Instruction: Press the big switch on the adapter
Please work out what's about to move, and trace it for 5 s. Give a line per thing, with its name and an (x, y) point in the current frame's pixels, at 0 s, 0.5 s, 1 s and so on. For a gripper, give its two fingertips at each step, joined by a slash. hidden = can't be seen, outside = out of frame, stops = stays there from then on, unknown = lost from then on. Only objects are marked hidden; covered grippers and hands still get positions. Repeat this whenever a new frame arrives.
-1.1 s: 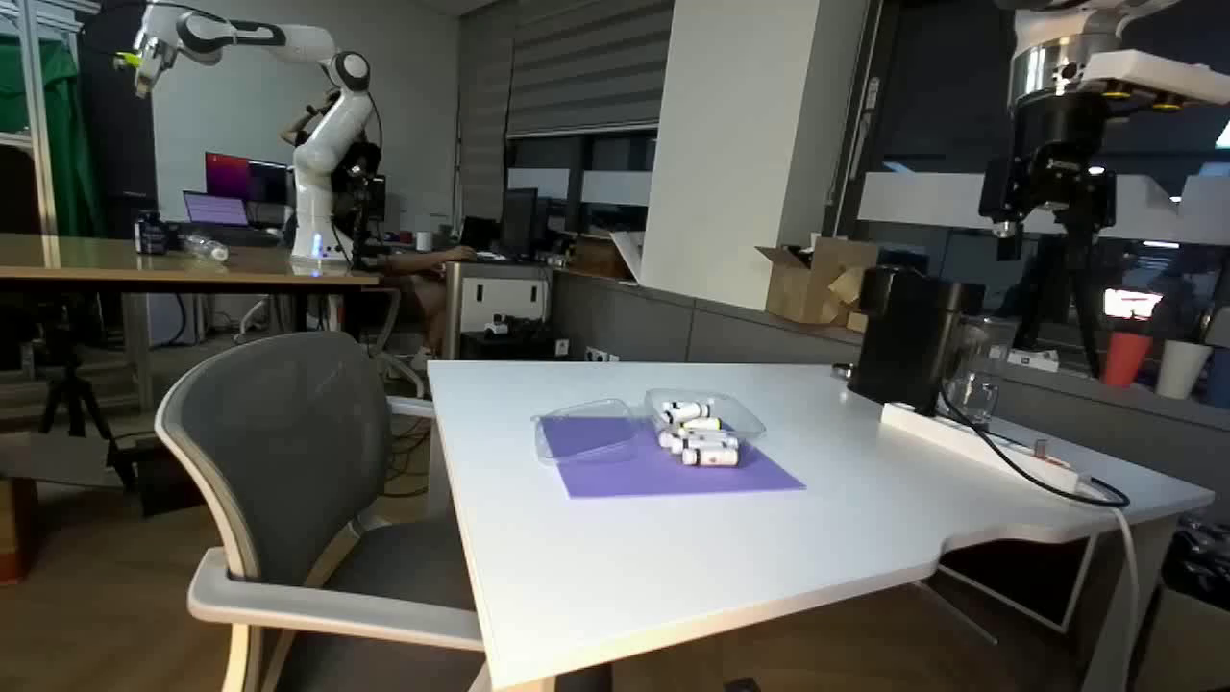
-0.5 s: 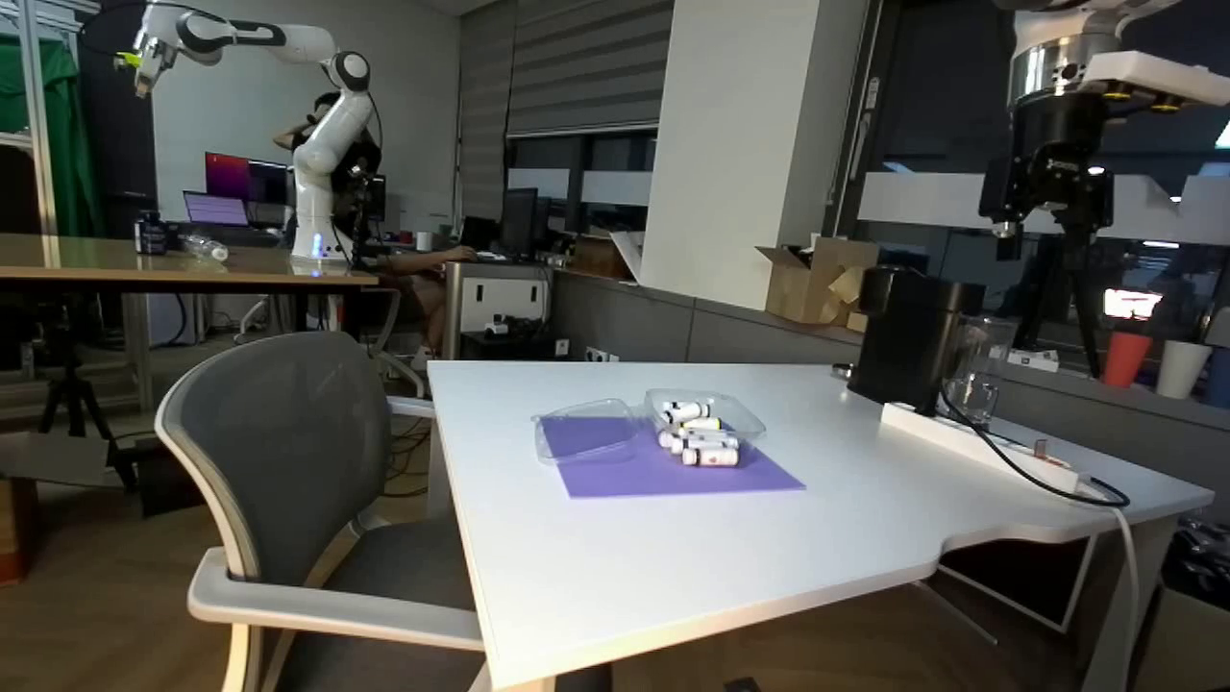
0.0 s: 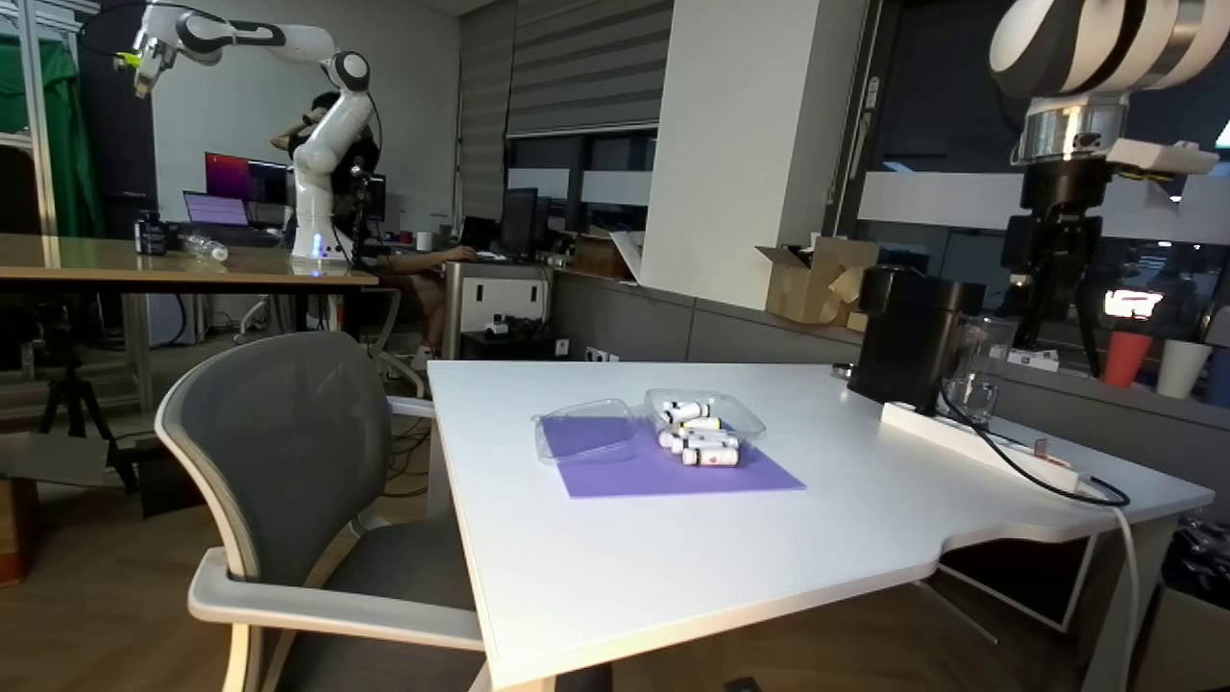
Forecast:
gripper: (1062, 299)/(1023, 304) (1066, 347)/(1043, 352) (1062, 365)/(1060, 365) (1061, 365)/(1061, 365) (1050, 389)/(1050, 389) (1068, 430)/(1068, 430) (1062, 440)/(1062, 441) (1065, 446)/(1065, 447) (1063, 454)/(1063, 454) stops

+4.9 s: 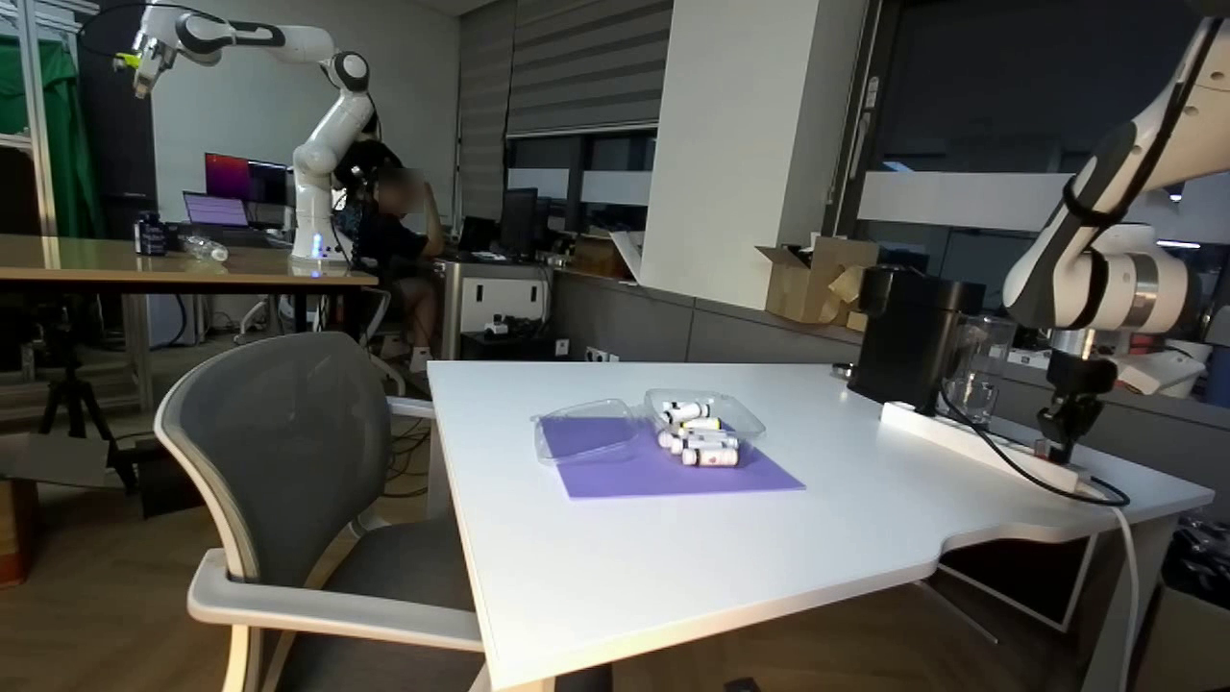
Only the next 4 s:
gripper: (1060, 459)/(1059, 459) (1055, 460)/(1054, 460) (1055, 459)/(1054, 459) (1059, 463)/(1059, 463) (1061, 463)/(1060, 463) (1055, 427)/(1054, 427) (1052, 350)/(1043, 350) (1080, 355)/(1052, 355) (1119, 360)/(1072, 356)

